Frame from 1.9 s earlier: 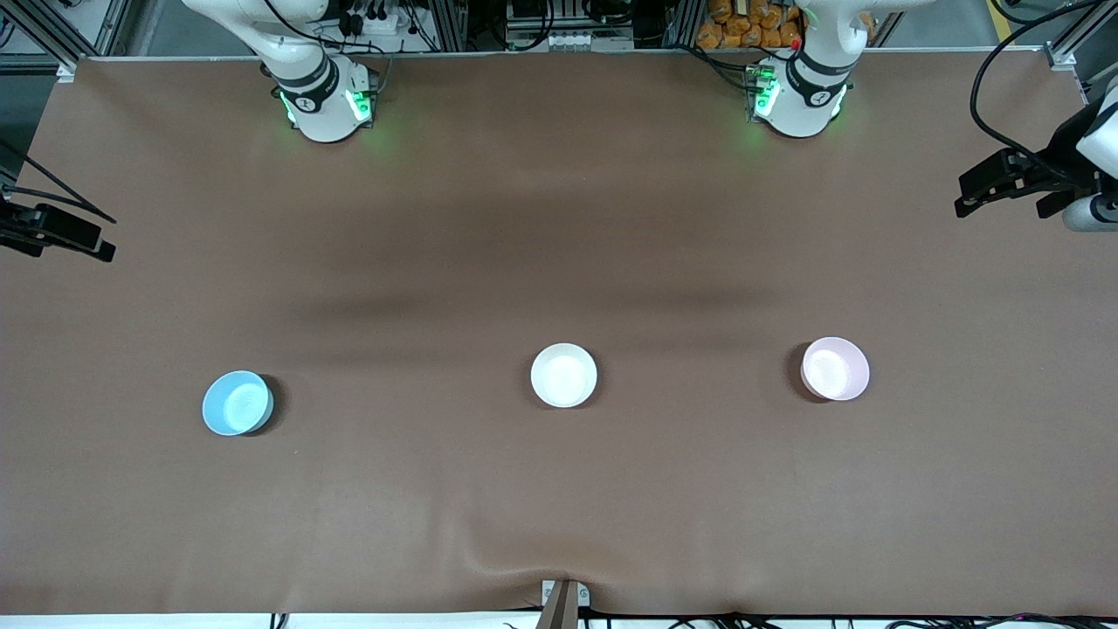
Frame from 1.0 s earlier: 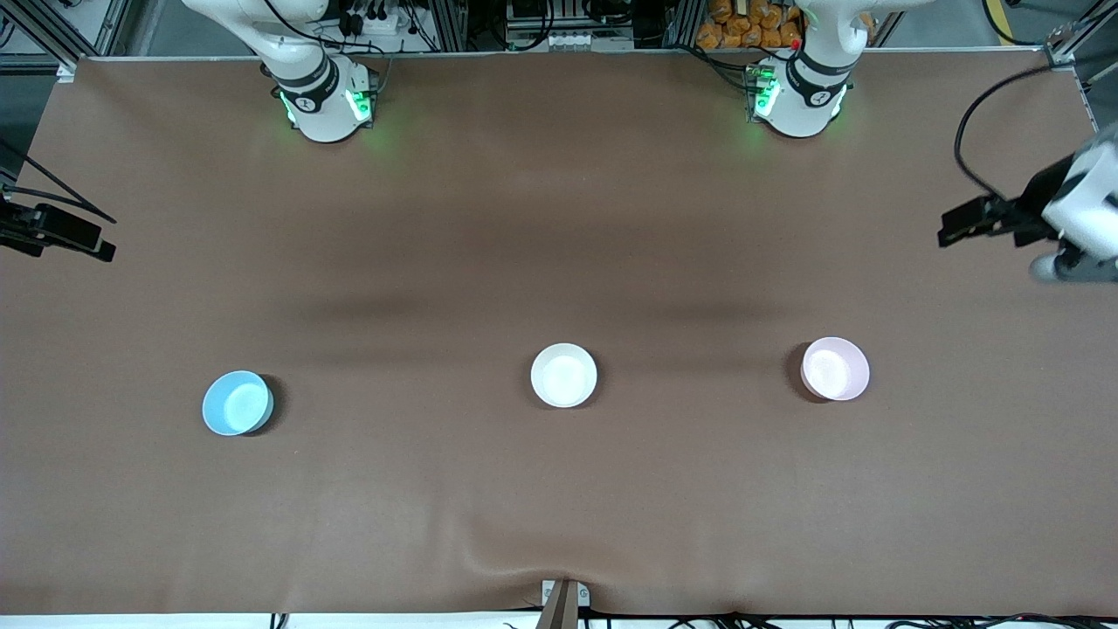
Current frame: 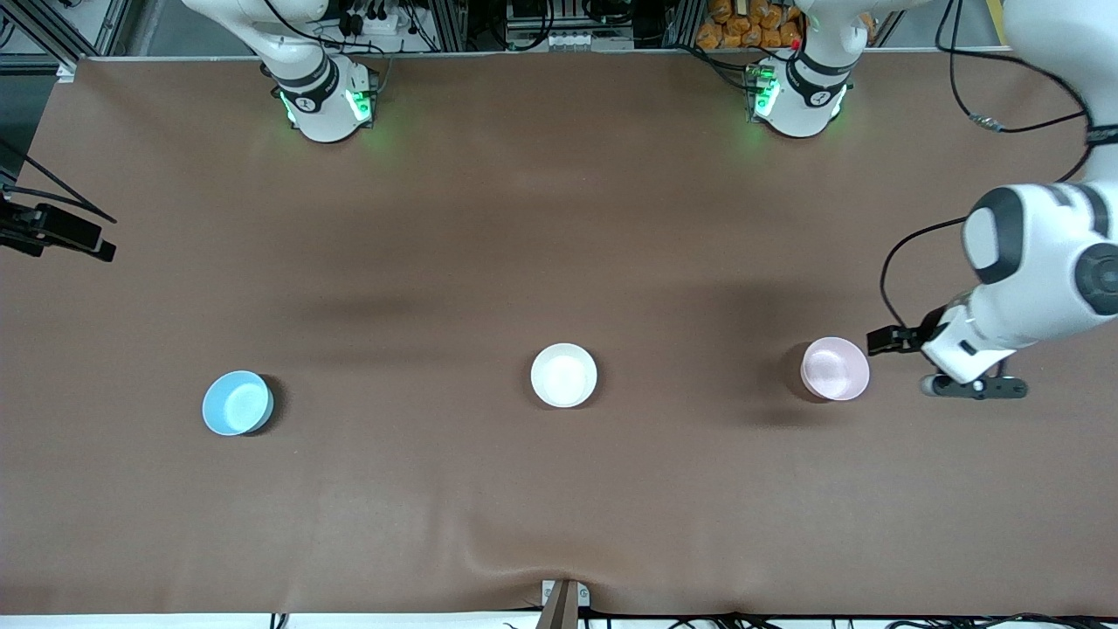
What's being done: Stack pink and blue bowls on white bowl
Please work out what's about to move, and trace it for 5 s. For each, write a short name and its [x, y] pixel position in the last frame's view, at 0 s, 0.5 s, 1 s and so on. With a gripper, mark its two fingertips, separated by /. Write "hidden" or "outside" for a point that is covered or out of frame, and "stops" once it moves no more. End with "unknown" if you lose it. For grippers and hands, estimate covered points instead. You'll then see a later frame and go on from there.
pink bowl: [835, 369] [833, 369] [832, 370] [830, 370] [762, 367] [692, 362] [622, 358] [588, 364] [561, 369] stops
robot's left gripper: [872, 352]/[925, 354] [853, 360]/[894, 364] [848, 373]/[872, 375] [860, 377]/[862, 378] [850, 395]/[851, 395] [774, 390]/[776, 390] [659, 358]/[660, 358] [603, 367]/[604, 366] [591, 365]/[592, 365] [590, 368]/[592, 368] [582, 373]/[596, 372]
robot's right gripper: [45, 250]/[110, 254] [45, 250]/[110, 254] [45, 250]/[110, 254] [45, 250]/[110, 254] [45, 250]/[110, 254] [44, 250]/[109, 255] [79, 281]/[140, 286] [136, 359]/[188, 364] [167, 408]/[214, 411] [173, 407]/[216, 410] [205, 402]/[220, 403]

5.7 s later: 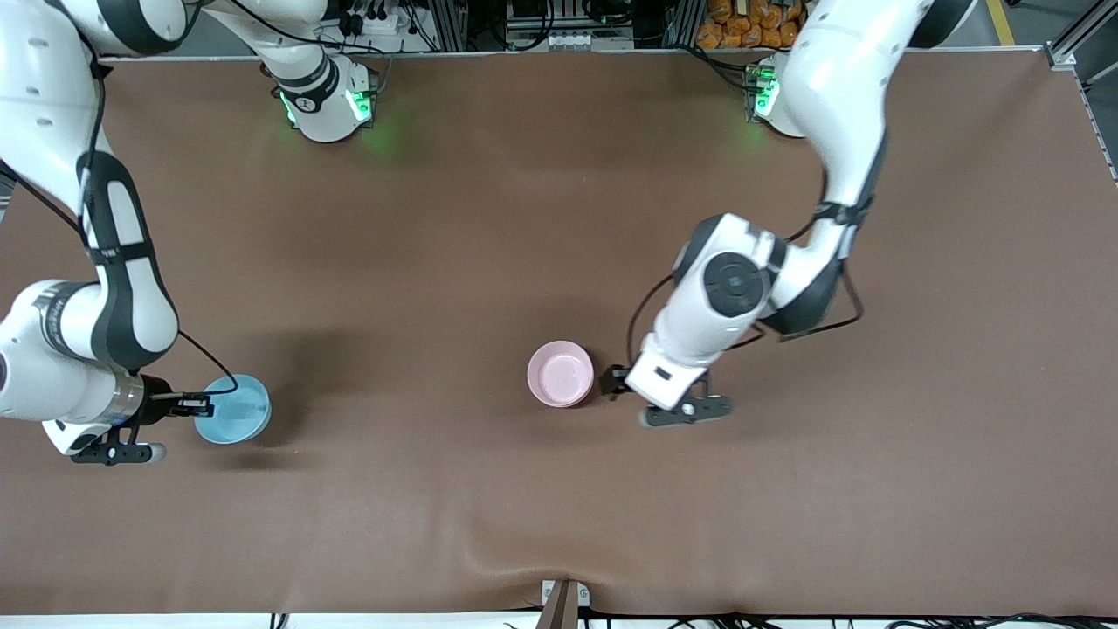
blue bowl: [232, 409] [307, 396] [408, 383] [475, 370] [543, 357] [556, 361] [560, 373] stops
robot's left gripper: [611, 396]/[662, 389] [716, 404]/[773, 399] [829, 383]/[890, 384] [892, 270]/[965, 271] [932, 191]/[1010, 192] [940, 202]/[1017, 201] [953, 212]/[1030, 212] [978, 215]/[1055, 213] [975, 216]/[1051, 214] stops
robot's right gripper: [207, 410]/[208, 410] [283, 394]/[285, 394] [388, 378]/[389, 378] [484, 360]/[486, 361] [525, 350]/[526, 350] [530, 355]/[531, 356] [528, 358]/[534, 361] [454, 366]/[490, 382] [287, 370]/[334, 381] [154, 323]/[211, 325] [103, 262]/[168, 260]

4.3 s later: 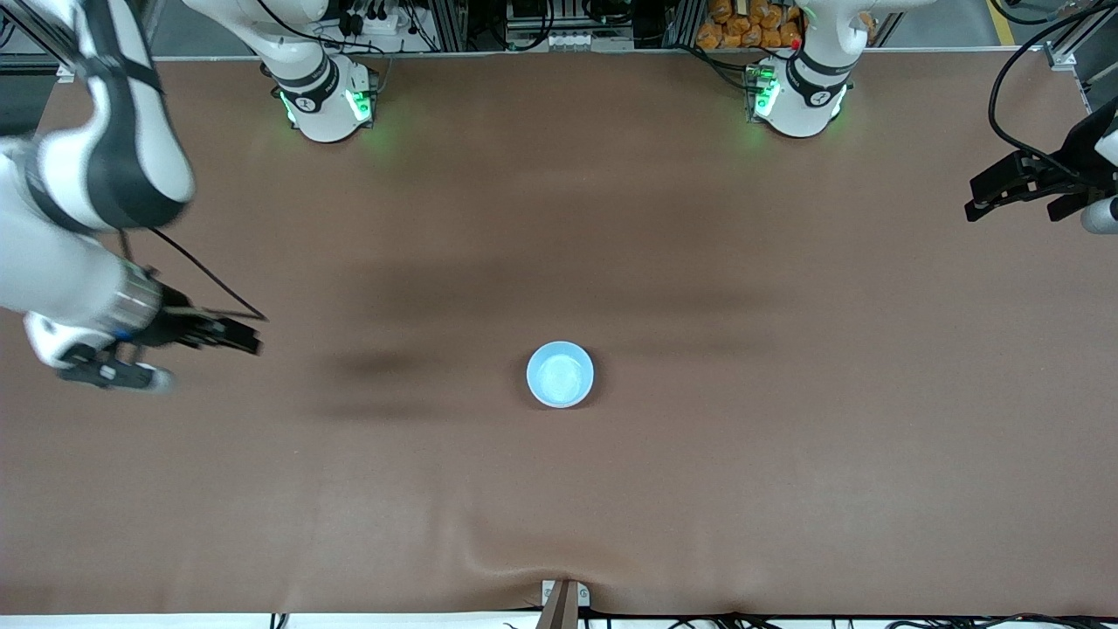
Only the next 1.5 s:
robot's right gripper: [197, 341]/[251, 346] [113, 278]/[175, 278] [82, 251]/[151, 247] [81, 238]/[150, 236]

